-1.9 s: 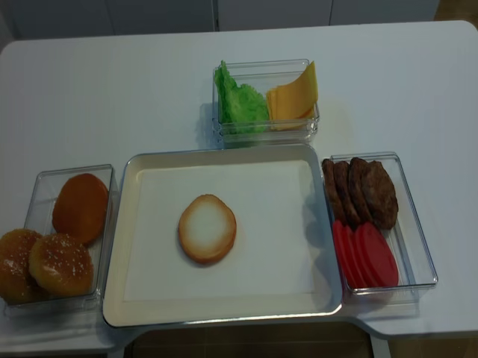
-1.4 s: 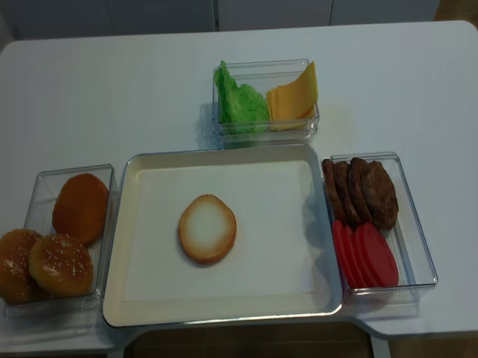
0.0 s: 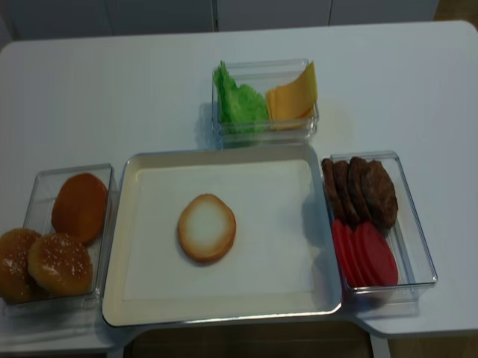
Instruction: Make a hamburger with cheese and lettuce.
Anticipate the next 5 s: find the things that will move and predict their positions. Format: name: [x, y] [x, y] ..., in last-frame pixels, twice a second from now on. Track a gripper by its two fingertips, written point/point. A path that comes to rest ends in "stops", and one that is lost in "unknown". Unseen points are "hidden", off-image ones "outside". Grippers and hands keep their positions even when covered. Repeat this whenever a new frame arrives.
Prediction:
green lettuce leaf: [231, 97] [231, 97] [231, 97] [231, 97] [231, 97] [231, 97] [232, 94] [238, 87] [245, 80] [251, 84] [234, 171]
black robot gripper: outside [413, 33]/[432, 36] [310, 35]/[328, 37] [243, 49]/[260, 52] [228, 69]/[245, 72] [226, 76]/[235, 78] [226, 73]/[230, 74] [231, 62]/[236, 63] [241, 48]/[246, 48] [247, 47]/[253, 47] [230, 141]/[235, 142]

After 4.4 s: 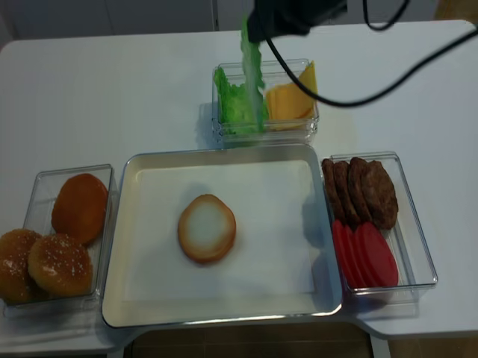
green lettuce leaf: [252, 73] [236, 161] [230, 203] [230, 209] [216, 218] [208, 224] [210, 222] [217, 213] [228, 206] [237, 200] [232, 209]
black robot gripper: [249, 36]/[255, 36] [232, 130]/[237, 131] [222, 175]/[227, 176] [219, 182]/[224, 183] [202, 194]/[207, 195] [192, 201]/[196, 203] [197, 196]/[202, 197] [211, 183]/[216, 184] [222, 177]/[227, 178] [232, 171]/[237, 172] [224, 182]/[229, 183]

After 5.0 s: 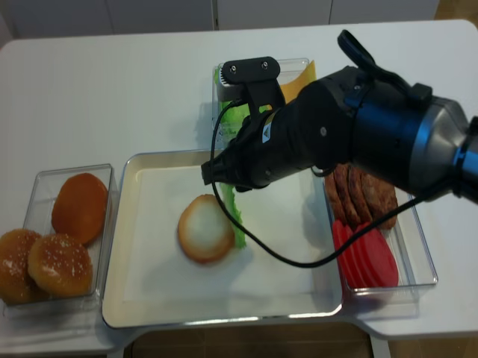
green lettuce leaf: [232, 209] [228, 214] [223, 218] [219, 221] [216, 222] [212, 223] stops
black robot gripper: [224, 182]/[229, 183] [213, 191]/[218, 193] [204, 198]/[209, 199] [198, 200]/[205, 202] [206, 200]/[215, 204] [220, 200]/[235, 205] [250, 194]/[268, 200] [356, 157]/[377, 163] [430, 137]/[451, 143] [457, 144]/[472, 150] outside

